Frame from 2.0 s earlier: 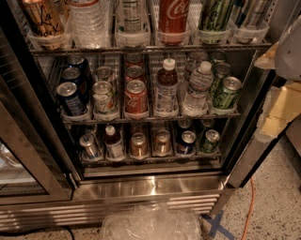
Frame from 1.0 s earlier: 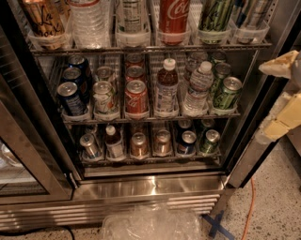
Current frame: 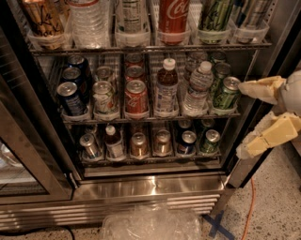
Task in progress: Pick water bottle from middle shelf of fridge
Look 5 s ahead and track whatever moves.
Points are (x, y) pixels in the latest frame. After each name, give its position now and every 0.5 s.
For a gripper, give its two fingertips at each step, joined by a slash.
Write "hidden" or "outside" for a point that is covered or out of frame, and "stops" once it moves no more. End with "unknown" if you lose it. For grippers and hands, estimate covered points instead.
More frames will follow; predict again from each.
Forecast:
robot gripper with yellow fingers: (239, 154)/(239, 86) (226, 161)/(228, 95) (221, 167)/(225, 102) (208, 181)/(217, 116) (203, 186)/(215, 124) (199, 182)/(224, 124) (196, 176)/(235, 125) (193, 172)/(236, 123) (185, 161)/(238, 119) (177, 154)/(234, 111) (177, 148)/(236, 107)

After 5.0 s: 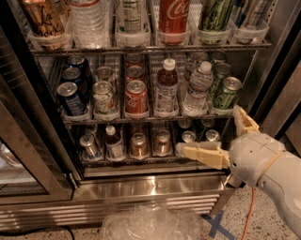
robot gripper with yellow fingers: (177, 148)/(236, 107) (178, 146)/(238, 107) (183, 137)/(244, 108) (188, 129)/(251, 109) (187, 128)/(250, 109) (180, 120)/(242, 105) (179, 120)/(240, 104) (177, 116)/(240, 96) (180, 117)/(242, 96) (176, 114)/(238, 99) (176, 113)/(238, 98)

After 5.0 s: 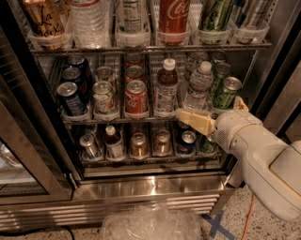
robot gripper with yellow fingers: (176, 113)/(238, 98) (177, 105)/(235, 95) (181, 103)/(228, 94) (197, 98)/(212, 95) (203, 97)/(206, 95) (197, 92)/(208, 89) (184, 88)/(217, 83) (180, 86)/(215, 79) (180, 85)/(212, 79) (181, 86)/(210, 81) (182, 85)/(210, 81)

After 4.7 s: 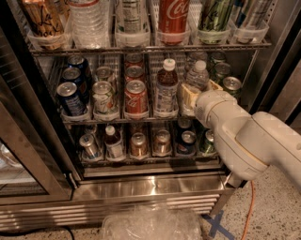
clear water bottle with white cap: (195, 88) (195, 88) (196, 88) (196, 85) (197, 83) (194, 89) (191, 98) (189, 103) (189, 114) (179, 118) (170, 121)
clear water bottle with white cap: (193, 71) (193, 71) (193, 71) (193, 71) (194, 72) (195, 79) (198, 87) stops
robot gripper with yellow fingers: (182, 86)/(209, 81) (183, 85)/(210, 81) (183, 84)/(210, 81) (183, 82)/(211, 77) (183, 80)/(212, 75) (181, 87)/(210, 80) (177, 94)/(207, 87) (175, 100)/(206, 93) (175, 110)/(206, 103) (167, 114)/(196, 105) (159, 119)/(187, 108)

